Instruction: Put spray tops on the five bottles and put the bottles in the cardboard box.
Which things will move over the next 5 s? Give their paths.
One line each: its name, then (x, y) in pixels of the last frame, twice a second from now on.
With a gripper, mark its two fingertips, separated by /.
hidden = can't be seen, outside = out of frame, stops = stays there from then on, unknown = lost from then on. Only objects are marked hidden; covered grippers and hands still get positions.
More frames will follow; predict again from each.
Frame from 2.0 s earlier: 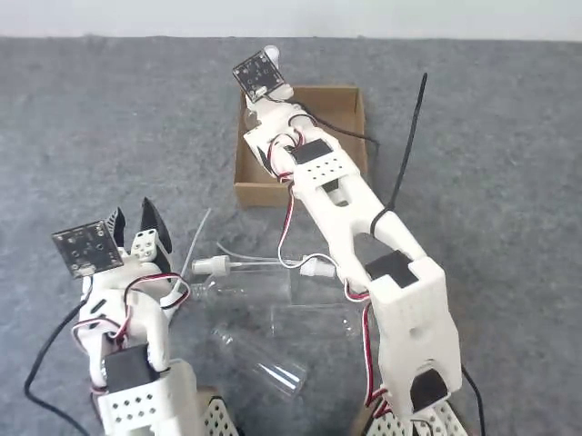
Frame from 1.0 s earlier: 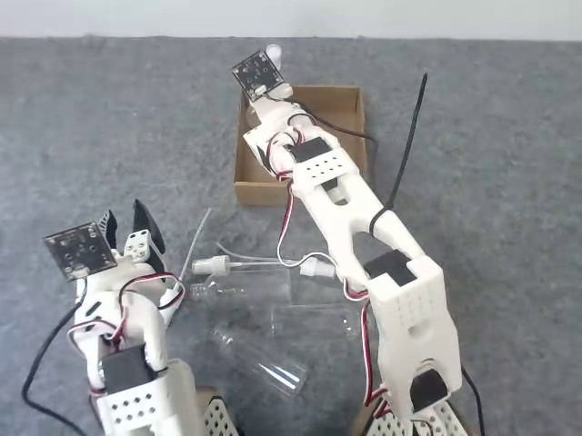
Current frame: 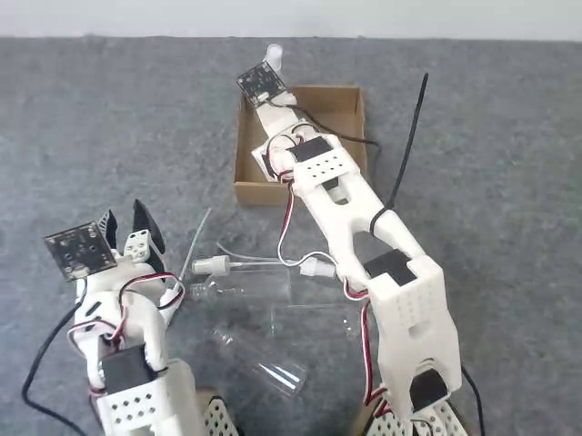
white spray top with curved tube: (291, 263) (291, 263) (291, 263) (291, 263) (291, 263) hidden hidden hidden hidden hidden (297, 246)
white spray top with straight tube: (236, 264) (236, 264) (236, 264) (236, 264) (236, 264) (236, 264) (236, 264) hidden hidden hidden (237, 253)
left gripper: (110, 210)/(136, 199) (110, 210)/(136, 199) (110, 210)/(136, 199) (110, 210)/(136, 199) (108, 210)/(135, 199) (102, 210)/(129, 199) (97, 211)/(123, 199) stops
right gripper: (260, 144)/(298, 127) (266, 148)/(305, 131) (270, 151)/(309, 134) (269, 162)/(307, 142) (255, 202)/(289, 177) (253, 237)/(284, 209) (250, 272)/(279, 240) (251, 290)/(276, 257) (255, 298)/(275, 263) (259, 305)/(274, 270) (267, 298)/(282, 264)

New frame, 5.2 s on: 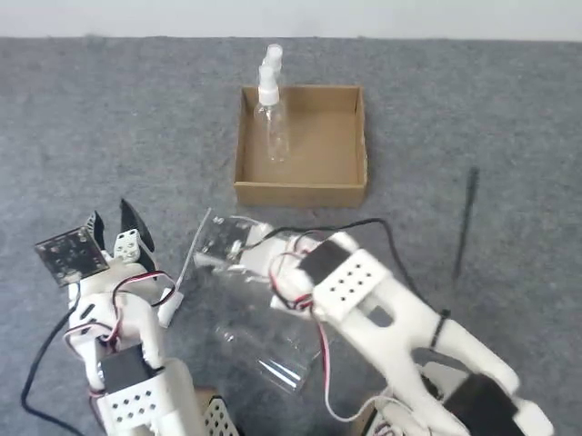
clear plastic bottle: (255, 275) (307, 260) (369, 242) (400, 247) (422, 259) (435, 266) hidden hidden hidden hidden hidden
right gripper: (272, 294)/(287, 260) (315, 281)/(336, 249) (371, 264)/(396, 234) (395, 267)/(423, 239) (412, 276)/(441, 249) (422, 282)/(452, 257) (422, 286)/(452, 261) (422, 289)/(452, 265) (421, 294)/(451, 270) (420, 299)/(450, 275) (422, 299)/(453, 275)

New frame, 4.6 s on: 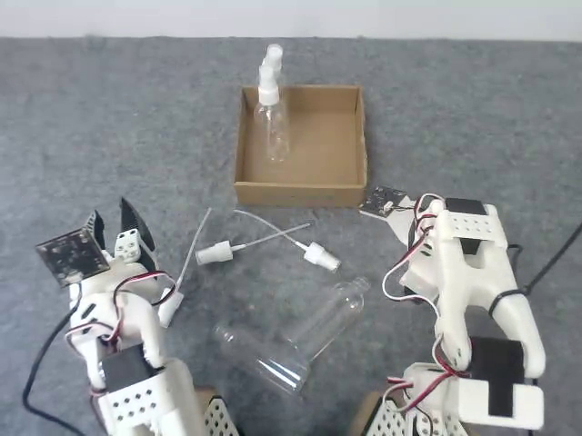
clear plastic bottle: hidden hidden hidden (452, 295) (444, 293) (438, 292) (438, 292) (438, 292) (437, 290) stops
right gripper: (419, 300)/(449, 276) (423, 299)/(454, 275) (426, 298)/(459, 273) (419, 291)/(455, 265) (398, 284)/(437, 258) (388, 284)/(427, 257) (393, 289)/(431, 261) (394, 290)/(432, 262) (401, 293)/(435, 264) stops

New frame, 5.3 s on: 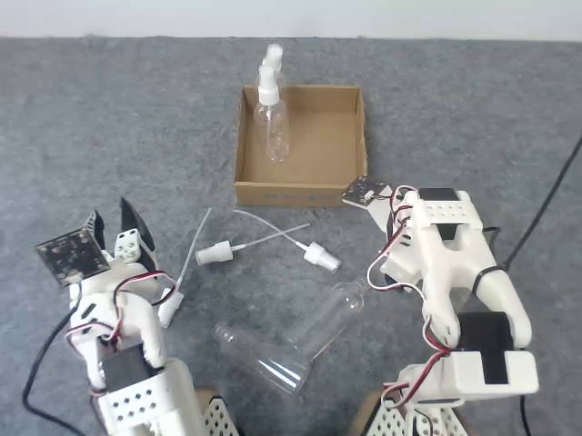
clear plastic bottle: (436, 285) (436, 284) (432, 281) (410, 268) (388, 255) hidden hidden (437, 219) (451, 220) (457, 220) (460, 219)
left gripper: (96, 210)/(122, 197) (96, 210)/(122, 197) (96, 210)/(122, 197) (96, 210)/(122, 197) (96, 210)/(122, 197) (96, 210)/(122, 197) (99, 208)/(126, 197) (113, 204)/(140, 195) (140, 203)/(170, 201) (159, 216)/(189, 223) (169, 219)/(203, 231)
right gripper: (403, 291)/(430, 263) (402, 288)/(430, 261) (398, 284)/(426, 258) (383, 274)/(412, 249) (368, 263)/(398, 240) (360, 247)/(393, 226) (386, 226)/(427, 216) (413, 211)/(460, 211) (427, 208)/(474, 212) (433, 205)/(480, 212) (438, 203)/(484, 213)

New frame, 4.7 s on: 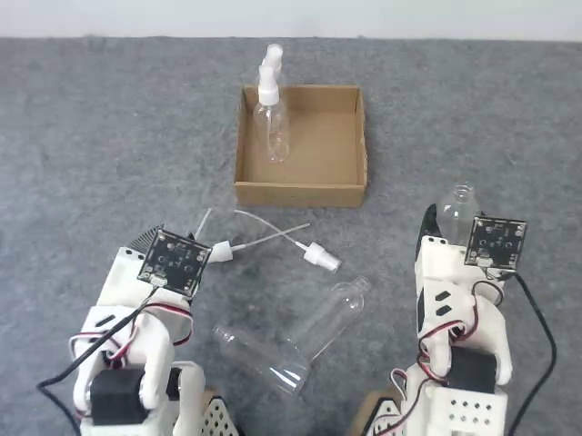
clear plastic bottle: (458, 219) (462, 219) (467, 221) (475, 221) (479, 222) (479, 222) (479, 222) (479, 222) (479, 222) (479, 222) (470, 219)
white spray top with straight tube: (239, 247) (239, 247) (239, 247) (239, 247) (239, 247) hidden hidden hidden (240, 269) stops
left gripper: (164, 224)/(193, 233) (173, 216)/(209, 229) (232, 218)/(254, 252) (275, 228)/(280, 264) (307, 236)/(301, 273) (319, 241)/(311, 275) (322, 247)/(314, 275) (325, 252)/(317, 275) (329, 244)/(324, 262) (331, 221)/(334, 236) (321, 190)/(335, 202)
right gripper: (435, 203)/(481, 212) (440, 203)/(486, 213) (445, 203)/(491, 214) (453, 203)/(498, 218) (457, 203)/(502, 220) (457, 203)/(502, 220) (457, 203)/(502, 220) (457, 203)/(502, 220) (457, 203)/(502, 220) (457, 203)/(502, 220) (446, 203)/(493, 214)

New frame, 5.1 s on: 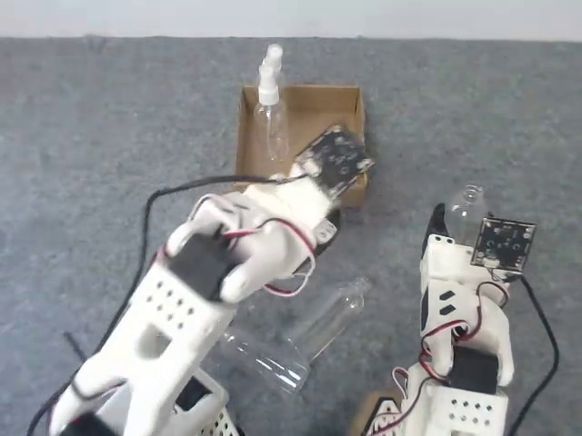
clear plastic bottle: (467, 219) (429, 218) (390, 224) (360, 231) (337, 233) (316, 240) (301, 245) (295, 249) stops
white spray top with curved tube: hidden (278, 194) (258, 190) (242, 180) (243, 183) (214, 189) (218, 193) (219, 194) (217, 197) (208, 197) (233, 210)
left gripper: (318, 184)/(335, 195) (286, 170)/(305, 179) (255, 158)/(280, 166) (225, 141)/(254, 146) (216, 144)/(248, 149) (176, 161)/(211, 158) (183, 164)/(216, 163) (185, 164)/(217, 163) (181, 168)/(215, 167) (167, 171)/(205, 168) (200, 182)/(235, 182)
right gripper: (443, 203)/(490, 213) (405, 205)/(452, 208) (363, 218)/(409, 210) (335, 233)/(378, 216) (316, 240)/(356, 212) (296, 247)/(328, 214) (281, 256)/(313, 221) (276, 262)/(306, 226) stops

